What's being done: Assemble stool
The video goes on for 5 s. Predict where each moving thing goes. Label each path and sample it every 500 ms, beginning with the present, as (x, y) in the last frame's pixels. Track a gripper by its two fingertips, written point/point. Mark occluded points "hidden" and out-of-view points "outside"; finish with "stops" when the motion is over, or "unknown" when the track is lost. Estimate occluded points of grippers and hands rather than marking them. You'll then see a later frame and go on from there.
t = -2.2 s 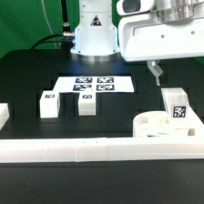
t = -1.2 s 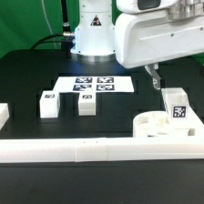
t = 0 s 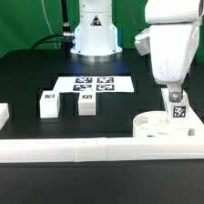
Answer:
white stool leg: (177, 109) (177, 109) (176, 110) (173, 110) (174, 109) (177, 108) (178, 108) (178, 108) (182, 108) (185, 109) (187, 110)
gripper: (176, 99)/(182, 84) (180, 102)/(178, 89) (178, 101)/(177, 92) (176, 100)/(178, 93) (172, 99)/(182, 93) (169, 97)/(187, 94) (168, 96)/(189, 95) (168, 95)/(189, 96) (174, 93)/(192, 96) (180, 93)/(192, 97) (184, 92)/(192, 97)

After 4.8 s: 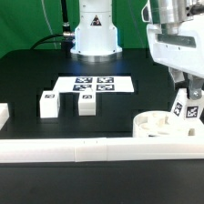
white stool leg: (187, 110) (186, 110) (185, 110) (183, 109) stops
round white stool seat: (162, 128) (160, 126) (159, 123) (159, 124) stops
gripper: (182, 92)/(192, 97) (185, 93)/(187, 98) (189, 93)/(182, 98) (192, 83)/(181, 92) (185, 67)/(175, 74) (168, 72)/(162, 77) (153, 74)/(154, 77) (150, 76)/(172, 78) (145, 78)/(176, 78) (107, 85)/(146, 81) (95, 90)/(133, 86)

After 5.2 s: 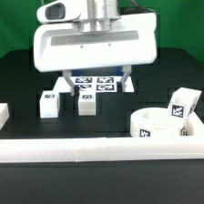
white stool leg: (87, 102) (87, 102) (87, 102) (87, 102) hidden hidden hidden hidden hidden hidden (101, 90)
gripper: (78, 95)/(114, 92) (73, 98)/(108, 94) (68, 98)/(102, 95) (65, 98)/(98, 97) (68, 101)/(100, 100) (71, 97)/(101, 96) (71, 104)/(98, 104) (77, 104)/(93, 103) (86, 86)/(103, 86) (85, 91)/(102, 91) (91, 90)/(109, 90)

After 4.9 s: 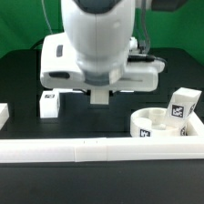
white stool leg: (182, 109) (182, 109) (182, 109) (182, 109) (182, 109) (182, 109) (182, 109) (182, 109) (180, 109) (177, 108) (177, 108)
white stool leg: (100, 93) (105, 83) (113, 78) (123, 76) (133, 77) (141, 79) (143, 89) (145, 94) (142, 96) (139, 98) (138, 99)
gripper: (91, 93)/(108, 93) (93, 85)/(111, 85) (102, 73)/(121, 73) (108, 66)/(128, 66) (128, 60)/(148, 60) (130, 66)/(151, 65) (133, 76)/(153, 75) (134, 81)/(154, 80) (134, 84)/(154, 84) (130, 87)/(150, 87) (123, 85)/(160, 84)

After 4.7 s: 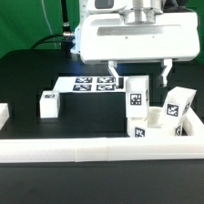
white stool leg: (177, 108) (177, 108) (177, 108) (177, 108) (177, 108) (177, 108) (177, 108) (177, 108) (178, 108) (180, 107) (182, 107)
white stool leg: (137, 99) (139, 99) (140, 99) (140, 99) (140, 99) (140, 99) (140, 99) (140, 99) (141, 99) (144, 100) (147, 101)
gripper: (125, 87)/(155, 87) (121, 76)/(160, 75) (120, 71)/(159, 70) (119, 75)/(157, 73) (120, 75)/(158, 72) (120, 74)/(158, 73) (126, 74)/(162, 75) (125, 85)/(159, 89) (125, 90)/(155, 93) (132, 91)/(149, 92) (136, 91)/(148, 94)

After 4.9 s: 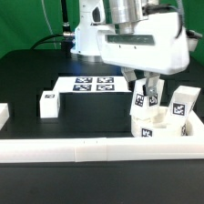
white stool leg: (182, 107) (182, 108) (181, 109) (180, 110) stops
gripper: (135, 91)/(148, 94) (141, 91)/(149, 95) (143, 91)/(143, 96) (142, 92)/(134, 97) (145, 92)/(131, 97) (145, 82)/(126, 90) (139, 82)/(131, 88) (141, 80)/(160, 83) (134, 83)/(167, 82) (129, 86)/(168, 82) (130, 88)/(168, 82)

